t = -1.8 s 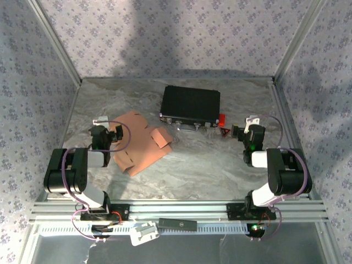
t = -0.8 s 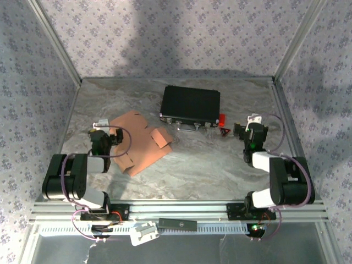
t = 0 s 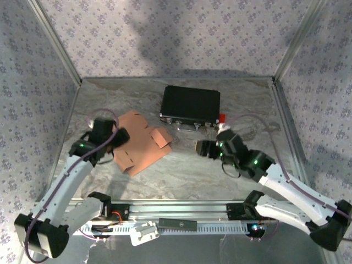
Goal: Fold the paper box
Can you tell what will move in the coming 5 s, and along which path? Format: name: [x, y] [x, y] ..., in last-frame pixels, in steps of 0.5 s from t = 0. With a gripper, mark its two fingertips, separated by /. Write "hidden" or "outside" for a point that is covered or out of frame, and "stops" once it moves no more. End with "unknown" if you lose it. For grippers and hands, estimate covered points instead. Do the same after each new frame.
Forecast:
orange paper box: [138, 142] [138, 142] [138, 142] [143, 142] [149, 143] [149, 144] [149, 144] [151, 142] [152, 137] stops
robot's left gripper: [110, 142]/[123, 134] [107, 160]/[118, 151] [110, 151]/[118, 145] [117, 156]/[124, 150] [137, 158]/[143, 153] [131, 158]/[137, 153] [137, 172]/[143, 165] [143, 164]/[146, 161] [145, 152]/[145, 152] [144, 143]/[144, 143] [143, 144]/[143, 144]
robot's right gripper: [199, 144]/[212, 145] [181, 159]/[193, 160] [176, 158]/[190, 159] [168, 160]/[180, 162] [160, 158]/[171, 162] [159, 164]/[168, 170] [162, 159]/[170, 165] [163, 159]/[171, 165] [166, 158]/[174, 164] [169, 147]/[175, 156] [167, 143]/[170, 153]

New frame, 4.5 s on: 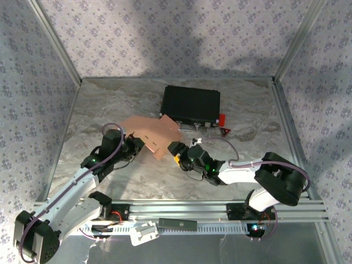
orange paper box: [152, 134] [150, 135] [152, 133] [153, 132] [186, 130] [193, 141] [192, 149] [190, 148] [190, 148] [190, 151] [191, 152]
robot's left gripper: [144, 143]/[144, 143] [143, 144]/[143, 144] [143, 144]/[143, 144] [142, 144]/[142, 144] [134, 142]/[140, 133] [140, 144]/[147, 139] [157, 140]/[171, 143] [156, 133]/[177, 137] [150, 132]/[160, 135] [150, 139]/[167, 145] [152, 140]/[172, 146]
robot's right gripper: [169, 146]/[175, 156] [167, 143]/[170, 153] [170, 141]/[171, 147] [167, 138]/[167, 138] [188, 125]/[188, 125] [198, 123]/[198, 123] [192, 125]/[192, 125] [191, 126]/[191, 126] [192, 127]/[192, 127] [188, 129]/[188, 130] [186, 130]/[186, 131]

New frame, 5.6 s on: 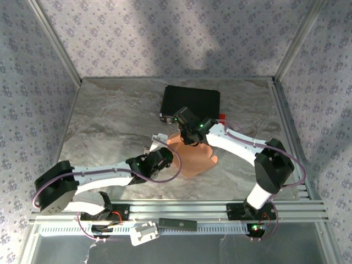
orange paper box: [191, 152] [181, 158] [175, 161] [175, 161] [180, 160] [180, 157] [180, 155] [181, 154] [185, 154] [188, 153] [188, 151]
robot's left gripper: [159, 144]/[159, 144] [144, 147]/[144, 147] [144, 151]/[144, 151] [144, 150]/[144, 150] [136, 144]/[149, 144] [150, 139]/[162, 134] [158, 140]/[169, 133] [160, 137]/[169, 131] [141, 146]/[144, 144] [155, 144]/[158, 143] [162, 146]/[166, 147]
robot's right gripper: [185, 131]/[185, 131] [182, 130]/[185, 140] [173, 128]/[176, 136] [173, 133]/[174, 136] [176, 134]/[176, 134] [178, 132]/[178, 132] [178, 132]/[178, 132] [180, 131]/[180, 131] [184, 133]/[184, 133] [185, 130]/[185, 130] [185, 129]/[185, 129]

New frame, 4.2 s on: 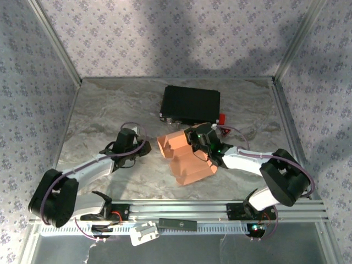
robot's left gripper: [147, 147]/[150, 146] [158, 143]/[162, 143] [164, 147]/[168, 148] [161, 143]/[168, 145] [161, 148]/[168, 150] [164, 149]/[169, 151] [165, 148]/[171, 151] [168, 147]/[172, 149] [168, 144]/[172, 145] [169, 142]/[170, 142] [169, 141]/[170, 141]

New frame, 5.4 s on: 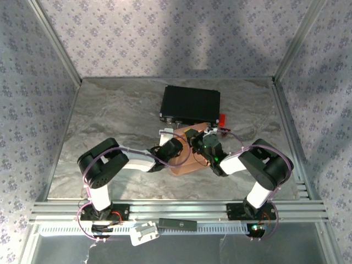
orange paper box: [189, 149] [186, 150] [173, 144] [171, 142] [169, 141] [171, 135] [169, 135] [167, 139] [167, 138] [164, 137] [165, 134]
robot's left gripper: [166, 141]/[170, 142] [165, 141]/[166, 141] [149, 136]/[150, 136] [148, 132]/[148, 132] [148, 132]/[149, 132] [155, 123]/[155, 123] [151, 123]/[152, 123] [147, 126]/[148, 126] [148, 126]/[149, 126] [146, 125]/[147, 125] [152, 116]/[152, 116]
robot's right gripper: [185, 131]/[185, 131] [184, 130]/[184, 134] [196, 104]/[202, 111] [178, 112]/[186, 118] [202, 107]/[208, 109] [204, 112]/[210, 113] [179, 107]/[189, 109] [178, 111]/[188, 114] [175, 113]/[185, 116] [182, 108]/[192, 111] [205, 116]/[210, 116]

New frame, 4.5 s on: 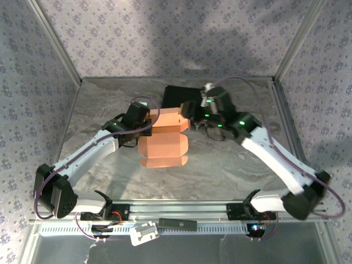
orange paper box: [164, 137] [165, 134] [165, 131] [164, 129] [165, 129] [165, 128] [166, 127] [168, 127] stops
robot's left gripper: [146, 125]/[146, 125] [152, 116]/[152, 116] [155, 117]/[156, 117] [156, 116]/[156, 116] [156, 116]/[156, 116] [153, 115]/[153, 116] [151, 115]/[152, 115] [152, 116]/[152, 117] stops
robot's right gripper: [183, 108]/[193, 110] [205, 116]/[210, 116] [193, 115]/[197, 113] [185, 119]/[189, 117] [182, 118]/[187, 115] [180, 114]/[184, 112] [183, 111]/[185, 110] [185, 110]/[185, 110] [183, 108]/[187, 107] [185, 107]/[186, 106] [185, 108]/[190, 107]

